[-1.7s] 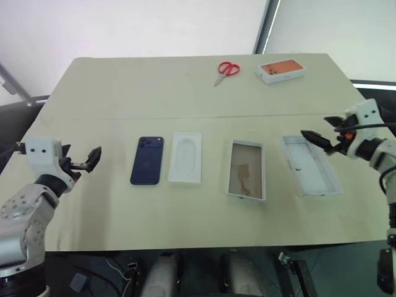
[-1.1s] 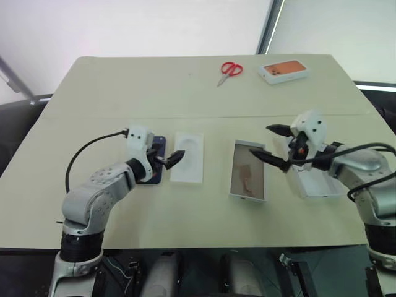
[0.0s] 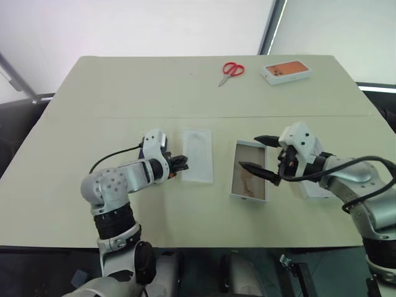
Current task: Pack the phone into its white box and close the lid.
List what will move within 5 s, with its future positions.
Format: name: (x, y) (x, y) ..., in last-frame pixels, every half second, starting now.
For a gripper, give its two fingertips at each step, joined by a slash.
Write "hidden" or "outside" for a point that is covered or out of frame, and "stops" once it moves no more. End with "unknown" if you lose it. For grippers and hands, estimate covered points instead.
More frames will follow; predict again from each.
white insert tray: (197, 156) (210, 155) (225, 159) (239, 165) (249, 171) stops
left gripper: (187, 158)/(188, 166) (200, 156)/(198, 163) (215, 159)/(213, 164) (232, 161)/(230, 164) (238, 150)/(236, 153) (192, 161)/(176, 152) (180, 160)/(163, 152) (169, 159)/(149, 152) (148, 154)/(128, 150) (149, 155)/(138, 158) (156, 157)/(148, 163)
right gripper: (239, 163)/(254, 139) (246, 163)/(262, 139) (255, 163)/(271, 140) (262, 164)/(278, 141) (254, 161)/(260, 150) (247, 165)/(249, 163) (242, 162)/(244, 160) (236, 159)/(238, 157) (229, 144)/(231, 142) (190, 159)/(192, 157) (169, 166)/(170, 164)

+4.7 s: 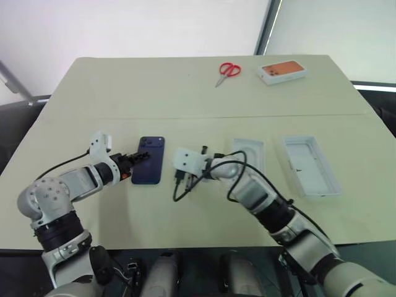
dark blue phone: (148, 160) (153, 159) (155, 158) (168, 154) (208, 152) (233, 156) (246, 162) (248, 165) (250, 167) stops
left gripper: (150, 155)/(142, 161) (160, 158)/(152, 165) (158, 160)/(152, 166) (164, 159)/(161, 164) (204, 157)/(200, 162) (227, 158)/(224, 163) (243, 163)/(239, 167) (245, 168)/(241, 172) (226, 169)/(222, 169) (197, 166)/(189, 160) (215, 176)/(213, 174)
right gripper: (175, 166)/(176, 163) (165, 166)/(166, 164) (171, 163)/(173, 160) (197, 152)/(199, 150) (245, 164)/(247, 162) (262, 166)/(264, 165) (269, 164)/(270, 162) (269, 163)/(270, 161) (269, 159)/(271, 158) (271, 155)/(273, 153) (272, 169)/(274, 167)

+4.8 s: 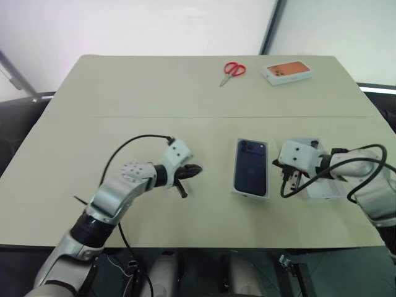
white box lid with blue phone picture: (311, 166) (311, 166) (311, 166) (316, 168) (316, 168) (317, 168) (310, 138) (237, 145) (219, 157) (241, 162) (246, 170)
left gripper: (202, 169)/(199, 167) (235, 187)/(233, 185) (236, 188)/(234, 186) (241, 188)/(239, 186) (216, 175)/(214, 173) (210, 173)/(208, 171) (203, 161)/(201, 160) (186, 148)/(184, 147) (202, 156)/(200, 155) (231, 158)/(229, 156) (221, 152)/(219, 150)
right gripper: (272, 163)/(274, 161) (272, 177)/(273, 174) (273, 179)/(274, 176) (277, 177)/(278, 175) (286, 170)/(291, 159) (290, 168)/(295, 161) (287, 141)/(291, 140) (227, 143)/(231, 145) (221, 144)/(225, 147) (256, 129)/(264, 128) (271, 149)/(289, 139)

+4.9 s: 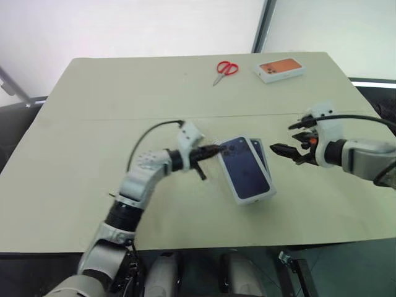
white box lid with blue phone picture: (245, 170) (248, 171) (249, 169) (251, 166) (254, 164) (255, 163) (252, 166) (252, 166) (257, 166) (258, 166) (260, 165)
left gripper: (225, 148)/(223, 147) (206, 167)/(204, 165) (218, 165)/(216, 163) (228, 163)/(226, 161) (236, 159)/(234, 157) (240, 158)/(238, 157) (225, 160)/(223, 158) (230, 168)/(228, 167) (236, 173)/(234, 171) (237, 170)/(235, 169) (239, 168)/(237, 167)
right gripper: (270, 147)/(291, 136) (278, 157)/(279, 148) (272, 159)/(274, 154) (267, 160)/(270, 158) (270, 160)/(271, 158) (271, 161)/(273, 159) (272, 161)/(273, 158) (271, 158)/(273, 155) (272, 158)/(274, 155) (274, 159)/(276, 156) (276, 159)/(277, 157)

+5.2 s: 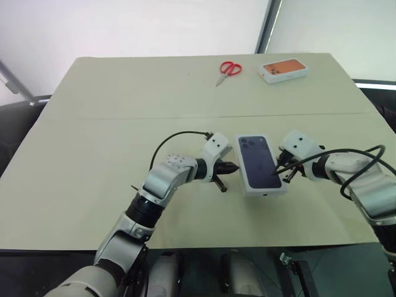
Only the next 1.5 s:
left gripper: (239, 168)/(237, 166) (236, 163)/(234, 161) (246, 141)/(244, 140) (243, 147)/(241, 146)
right gripper: (277, 160)/(278, 158) (285, 153)/(288, 151) (269, 184)/(271, 182) (265, 172)/(267, 170)

